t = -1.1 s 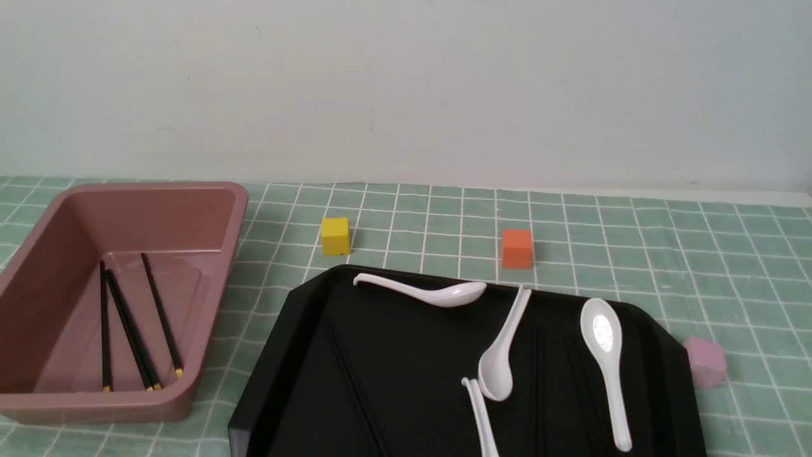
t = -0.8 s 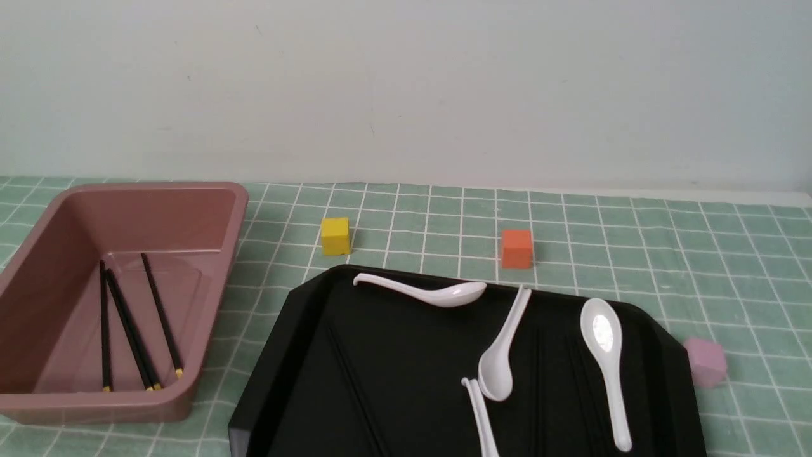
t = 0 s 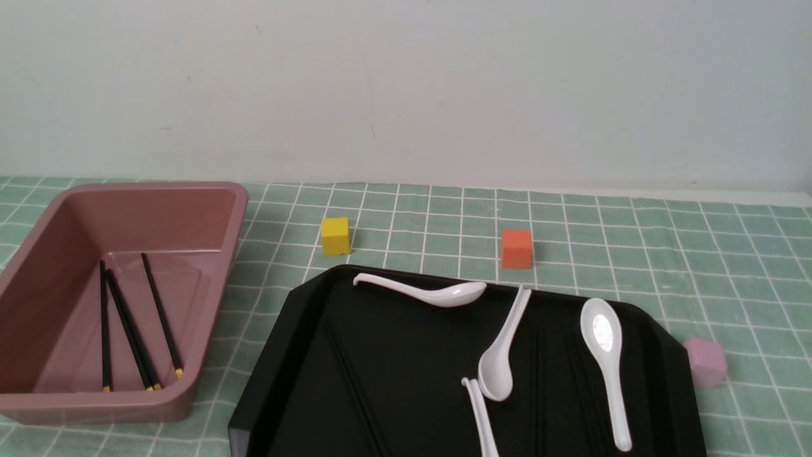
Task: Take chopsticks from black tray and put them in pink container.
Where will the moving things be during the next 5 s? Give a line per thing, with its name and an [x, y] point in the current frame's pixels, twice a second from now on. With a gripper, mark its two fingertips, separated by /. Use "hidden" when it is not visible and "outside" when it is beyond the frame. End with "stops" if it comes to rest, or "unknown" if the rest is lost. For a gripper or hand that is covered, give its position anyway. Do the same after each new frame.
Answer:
black chopstick with gold band: [359, 409] [359, 409] [359, 409] [359, 409] [359, 409] [359, 409] hidden hidden [188, 264] [124, 274] [113, 303]
black chopstick with gold band: [367, 408] [367, 408] [367, 408] [367, 408] [367, 408] [367, 408] hidden hidden [197, 263] [131, 273] [146, 299]
robot's left gripper: outside outside outside [121, 445]/[121, 445] outside [337, 432]/[356, 421] [359, 426]/[387, 409] [365, 431]/[376, 425] [321, 292]/[334, 285] [89, 248]/[104, 248] [124, 293]/[139, 296]

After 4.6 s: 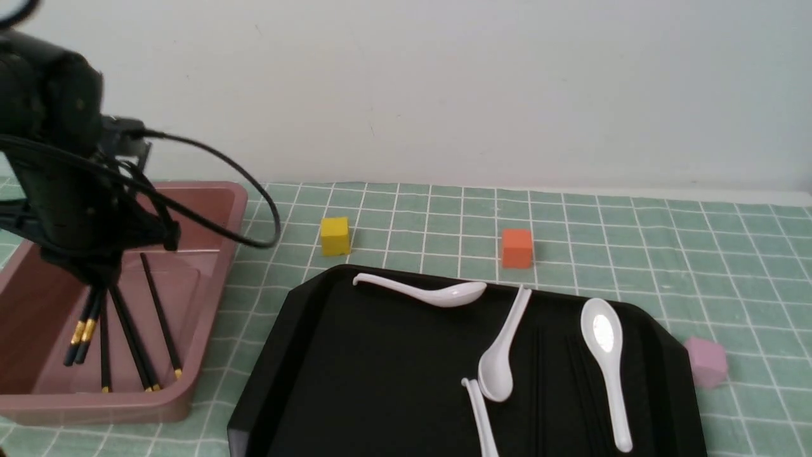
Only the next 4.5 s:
black chopstick with gold band: [100, 278] [117, 312] [117, 321] [105, 315] stops
black chopstick with gold band: [108, 277] [160, 307] [181, 320] stops
robot's left gripper: [106, 265]/[119, 266] [118, 295]/[140, 298] [83, 278]/[86, 278] [89, 350]/[89, 350] [50, 422]/[50, 422] [44, 438]/[44, 438] outside outside stops

